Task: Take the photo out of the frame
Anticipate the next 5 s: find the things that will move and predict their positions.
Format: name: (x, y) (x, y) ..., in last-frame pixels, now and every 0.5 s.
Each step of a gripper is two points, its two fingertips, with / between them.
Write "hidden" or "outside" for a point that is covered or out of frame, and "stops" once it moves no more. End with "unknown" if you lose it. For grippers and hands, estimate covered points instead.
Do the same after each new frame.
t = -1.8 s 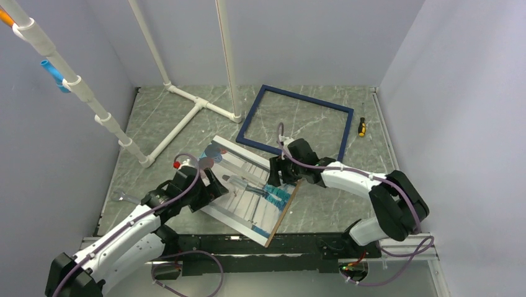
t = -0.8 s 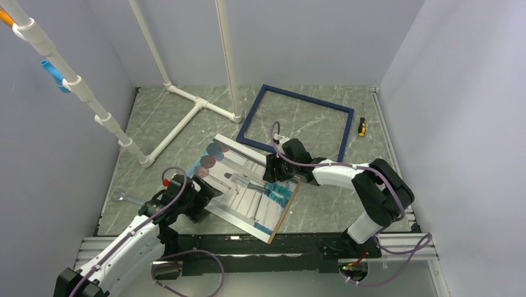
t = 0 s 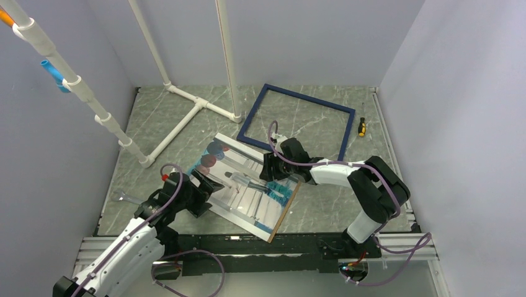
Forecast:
robot's left gripper: (211, 203)/(222, 186) (212, 202)/(223, 184) (212, 201)/(222, 184) (195, 196)/(212, 179) (176, 190)/(191, 172) (191, 192)/(204, 177) (218, 208)/(229, 195) (233, 228)/(247, 215) (248, 230)/(260, 216) (253, 226)/(263, 211) (251, 228)/(261, 213)
robot's right gripper: (260, 177)/(270, 174) (250, 194)/(266, 181) (239, 219)/(252, 197) (248, 205)/(259, 193) (254, 200)/(264, 192) (253, 201)/(266, 190) (273, 174)/(291, 170) (265, 191)/(277, 186) (262, 193)/(274, 187) (260, 198)/(273, 190) (263, 219)/(271, 210)

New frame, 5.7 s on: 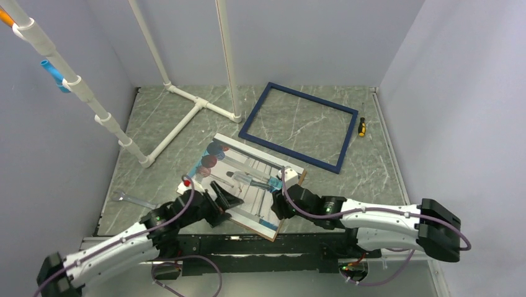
robot's left gripper: (230, 214)/(242, 200) (186, 185)/(204, 171) (200, 192)/(214, 178) (209, 194)/(220, 181) (210, 194)/(221, 181) (209, 194)/(220, 181) (209, 194)/(220, 181) (211, 193)/(222, 181) (219, 194)/(232, 182) stops
robot's right gripper: (271, 208)/(280, 202) (266, 199)/(271, 196) (264, 194)/(282, 184) (293, 167)/(308, 171) (297, 163)/(307, 168) (299, 162)/(304, 164) (297, 161)/(299, 162) (297, 167)/(302, 169) stops

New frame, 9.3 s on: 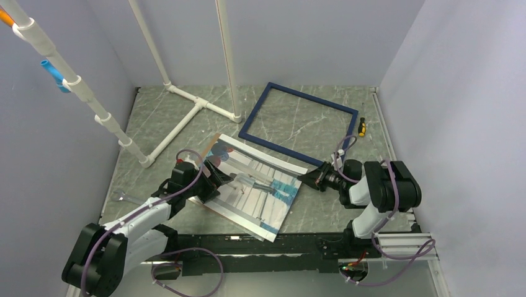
printed photo: (247, 185) (251, 183) (264, 183) (275, 172) (286, 144) (278, 127) (237, 144) (243, 171) (241, 176) stops
robot's left gripper: (219, 192)/(231, 179) (214, 186)/(230, 175) (206, 186)/(221, 174) (207, 184)/(222, 173) (205, 175)/(220, 165) (189, 167)/(206, 156) (175, 167)/(193, 156) (183, 168)/(202, 158) (180, 157)/(199, 145) (181, 149)/(200, 141) (184, 149)/(202, 142)
robot's right gripper: (298, 177)/(298, 177) (303, 172)/(303, 172) (310, 164)/(311, 164) (333, 143)/(334, 143) (351, 103)/(352, 103) (256, 95)/(256, 95) (261, 89)/(261, 89) (292, 155)/(292, 155) (292, 159)/(292, 159) (291, 162)/(300, 168) (298, 172)/(316, 180)

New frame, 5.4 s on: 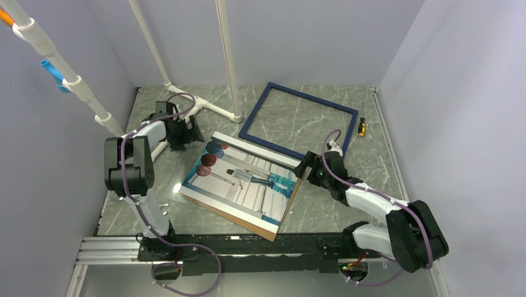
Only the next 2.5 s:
robot's left gripper: (186, 148)/(204, 141) (196, 149)/(212, 141) (206, 151)/(221, 143) (196, 152)/(215, 145) (177, 120)/(201, 121) (136, 131)/(163, 136)
robot's right gripper: (294, 170)/(313, 178) (292, 169)/(310, 177) (287, 169)/(305, 177) (295, 172)/(314, 182) (322, 141)/(347, 148) (360, 131)/(389, 137)

